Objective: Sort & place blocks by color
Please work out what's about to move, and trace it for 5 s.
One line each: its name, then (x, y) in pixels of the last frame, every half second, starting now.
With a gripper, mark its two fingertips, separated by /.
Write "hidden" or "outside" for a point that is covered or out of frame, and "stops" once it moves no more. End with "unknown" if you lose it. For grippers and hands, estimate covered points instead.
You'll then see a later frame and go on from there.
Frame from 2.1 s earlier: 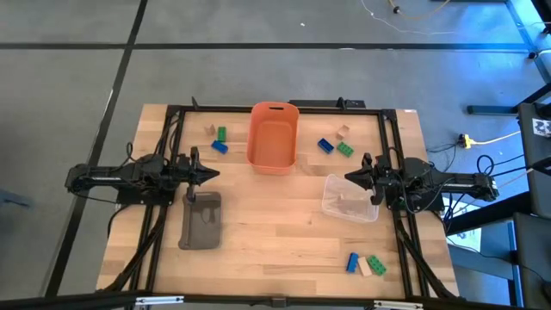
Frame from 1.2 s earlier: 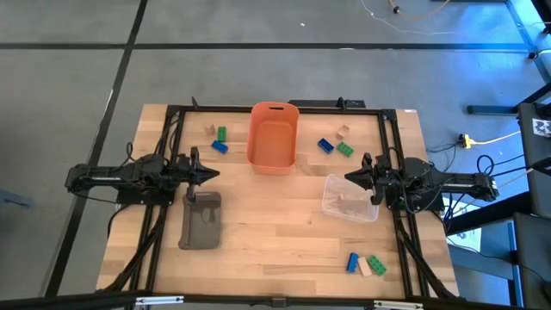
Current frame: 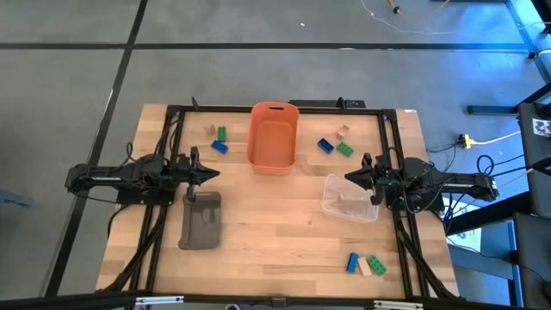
green toy brick: (345, 149) (345, 149) (345, 149) (345, 149) (345, 149) (345, 149) (345, 149) (345, 149) (346, 147) (350, 147) (334, 142)
robot's right gripper: (346, 177)/(345, 176) (346, 177)/(345, 176) (346, 177)/(345, 176) (346, 177)/(345, 176) (346, 174)/(346, 173) (358, 149)/(358, 147) (350, 151)/(362, 145) (342, 154)/(354, 148) (341, 153)/(352, 146) (348, 153)/(353, 149) (332, 149)/(336, 144)

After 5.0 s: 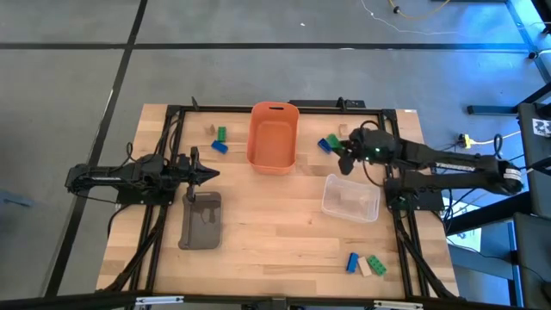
green toy brick: (334, 142) (324, 146) (320, 148) (320, 148) (325, 169) hidden hidden (337, 201) stops
robot's left gripper: (220, 174)/(220, 174) (219, 172)/(219, 173) (218, 153)/(218, 160) (227, 154)/(227, 167) (229, 155)/(229, 167) stops
robot's right gripper: (332, 149)/(336, 144) (322, 154)/(325, 148) (319, 156)/(321, 149) (318, 156)/(320, 149) (321, 176)/(323, 169) (346, 200)/(350, 194) (338, 203)/(341, 197) (345, 206)/(352, 188) (330, 193)/(337, 177) (324, 174)/(328, 155) (324, 174)/(328, 155)

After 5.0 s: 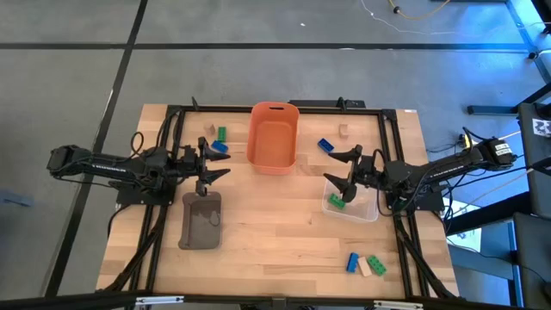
blue toy brick: (220, 147) (220, 147) (220, 147) hidden hidden hidden hidden hidden (265, 147) (260, 166) (269, 171)
robot's left gripper: (231, 157)/(231, 170) (224, 138)/(229, 148) (215, 144)/(216, 155) (224, 142)/(220, 152) (219, 145)/(215, 155) (218, 149)/(216, 159) (216, 150)/(214, 156) (214, 134)/(213, 140) (253, 123)/(254, 129) (261, 166)/(261, 173) (271, 170)/(272, 176)
robot's right gripper: (324, 174)/(328, 155) (323, 175)/(328, 156) (323, 175)/(327, 156) (323, 176)/(327, 156) (322, 177)/(327, 158) (322, 177)/(327, 158) (322, 177)/(327, 158) (322, 177)/(327, 158) (322, 177)/(327, 158) (323, 179)/(326, 160) (304, 176)/(311, 157)

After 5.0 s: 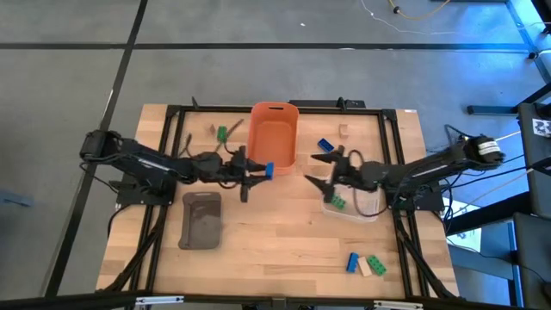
blue toy brick: (269, 171) (276, 174) (282, 178) (289, 177) (315, 173) (319, 164) (303, 154) (287, 143) (274, 152) (266, 159) (266, 159)
robot's left gripper: (271, 170)/(272, 176) (282, 178)/(283, 185) (282, 178)/(282, 185) (278, 174)/(278, 185) (246, 161)/(247, 173) (240, 159)/(242, 171) stops
robot's right gripper: (304, 176)/(311, 157) (281, 185)/(285, 164) (276, 185)/(277, 173) (279, 183)/(280, 175) (317, 172)/(320, 164) (324, 171)/(326, 163) (310, 156)/(313, 149) (279, 142)/(283, 137) (273, 145)/(280, 134) (297, 138)/(308, 125) (317, 143)/(328, 135)

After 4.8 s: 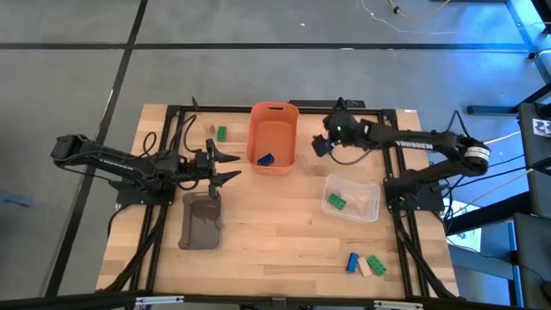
blue toy brick: (325, 146) (325, 146) (326, 147) (321, 150) (311, 150) (310, 151) (306, 153) (288, 153) (278, 158) (276, 162) (274, 162)
clear plastic container: (350, 198) (350, 198) (350, 198) (353, 201) (358, 208) stops
robot's right gripper: (314, 138)/(325, 130) (318, 149)/(328, 140) (321, 154)/(330, 146) (331, 162)/(335, 157) (307, 156)/(309, 150) (306, 158)/(309, 152) (304, 160)/(306, 153) (280, 158)/(283, 152) (275, 158)/(280, 150) (280, 162)/(288, 145) (311, 172)/(316, 153)

